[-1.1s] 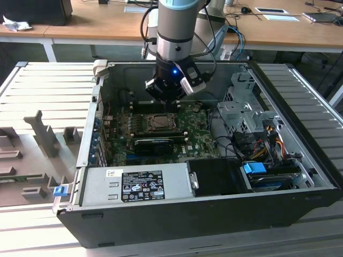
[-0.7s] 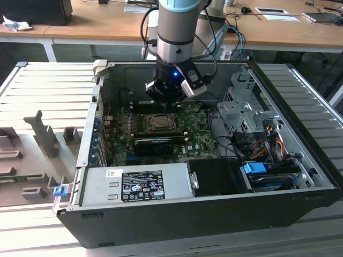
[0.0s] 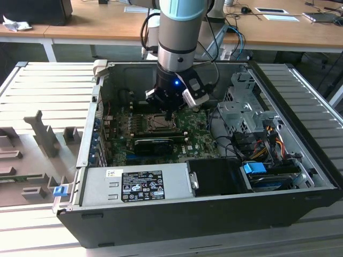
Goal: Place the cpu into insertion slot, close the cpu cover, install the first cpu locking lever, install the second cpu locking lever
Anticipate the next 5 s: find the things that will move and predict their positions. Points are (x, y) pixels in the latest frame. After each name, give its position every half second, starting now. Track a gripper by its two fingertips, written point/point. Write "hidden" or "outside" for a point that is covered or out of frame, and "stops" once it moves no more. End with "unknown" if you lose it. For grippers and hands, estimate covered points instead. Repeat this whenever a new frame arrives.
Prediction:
gripper: (170, 123)/(169, 123) (170, 129)/(169, 129) (164, 130)/(164, 130) (161, 132)/(161, 132) (156, 133)/(156, 133) (154, 133)/(154, 133) (154, 134)/(153, 134) (152, 135)/(152, 135) (151, 136)/(151, 136) stops

